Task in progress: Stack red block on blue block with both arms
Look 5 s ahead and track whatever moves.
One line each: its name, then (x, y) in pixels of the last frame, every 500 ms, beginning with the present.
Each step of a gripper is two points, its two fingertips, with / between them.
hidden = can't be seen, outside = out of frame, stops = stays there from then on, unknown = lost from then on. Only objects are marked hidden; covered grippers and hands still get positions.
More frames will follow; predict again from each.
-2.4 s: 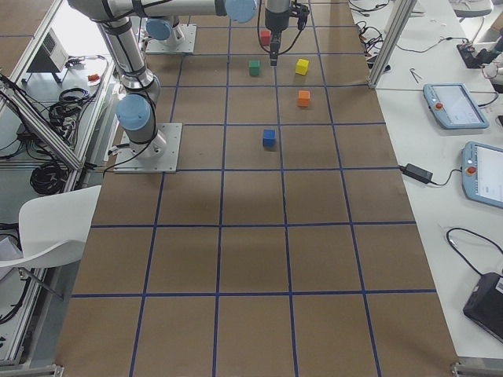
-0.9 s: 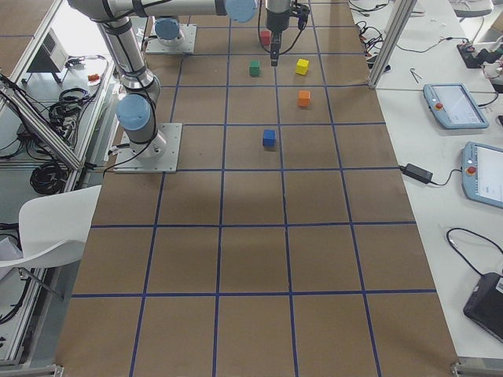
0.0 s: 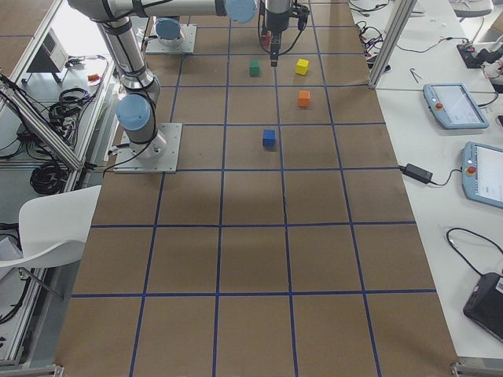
red block: (266, 38) (270, 31) (272, 45) (274, 61) (271, 75) (266, 88) stops
robot's left gripper: (261, 33)/(260, 40) (266, 28)/(266, 34) (277, 24)/(277, 30) (275, 51)/(274, 56) (267, 76)/(266, 82) (263, 84)/(262, 91) (264, 77)/(263, 88) (274, 51)/(274, 62) (276, 15)/(276, 25) outside/(269, 3) outside
robot's right gripper: (276, 51)/(274, 66) (276, 51)/(275, 66) (276, 51)/(275, 66) (276, 50)/(275, 66) (276, 51)/(275, 66) (276, 51)/(274, 66) (276, 51)/(274, 66) (271, 53)/(269, 68) (264, 56)/(261, 70) (263, 71)/(260, 84) (267, 82)/(264, 95)

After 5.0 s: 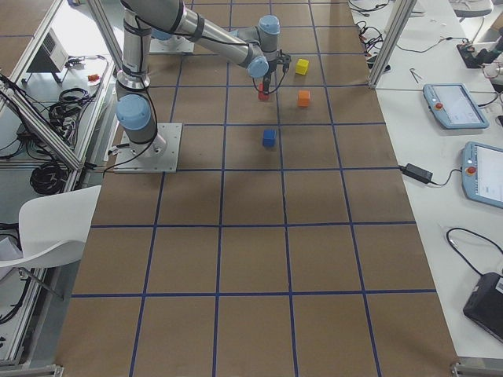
red block: (264, 92) (265, 91) (266, 92) (267, 106) (269, 121) (269, 123) stops
robot's right gripper: (267, 82)/(265, 95) (268, 85)/(266, 97) (270, 87)/(269, 95) (275, 93)/(275, 101) (276, 117)/(276, 126) (275, 121)/(274, 130) stops

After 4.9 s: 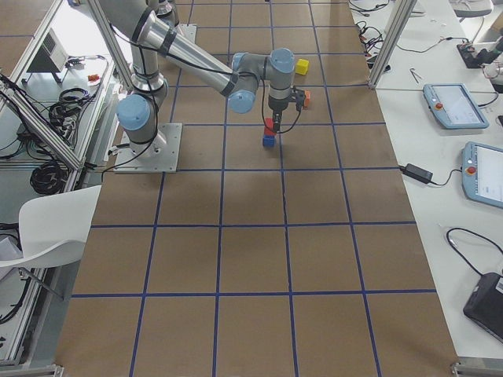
robot's left gripper: outside/(265, 3) outside/(265, 3) outside/(265, 3) outside/(265, 3) outside/(265, 3) outside/(265, 3) outside/(265, 3) outside/(265, 3) outside/(268, 1) outside outside
robot's right gripper: (276, 123)/(276, 133) (275, 124)/(274, 134) (275, 125)/(274, 134) (275, 125)/(275, 134) (277, 126)/(277, 136) (276, 127)/(276, 136) (276, 125)/(276, 137) (282, 120)/(282, 135) (284, 83)/(284, 97) (278, 48)/(278, 63) (281, 39)/(280, 55)

